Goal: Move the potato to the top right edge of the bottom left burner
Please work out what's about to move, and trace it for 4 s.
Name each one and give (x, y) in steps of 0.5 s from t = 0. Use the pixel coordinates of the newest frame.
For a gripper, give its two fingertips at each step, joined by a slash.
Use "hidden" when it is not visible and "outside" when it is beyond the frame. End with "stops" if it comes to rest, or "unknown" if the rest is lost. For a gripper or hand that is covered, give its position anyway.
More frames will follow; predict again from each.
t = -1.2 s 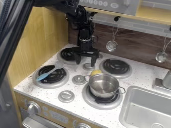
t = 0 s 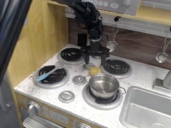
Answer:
yellow potato: (95, 72) (95, 71) (97, 71) (98, 71) (99, 71) (99, 70) (83, 67) (74, 70) (73, 70)
black robot gripper: (87, 64)/(103, 66) (88, 72)/(104, 74) (89, 70)/(104, 72) (92, 70)/(105, 73) (93, 70)/(105, 72) (94, 69)/(105, 71) (79, 66)/(89, 68) (68, 69)/(80, 72) (66, 63)/(80, 67)

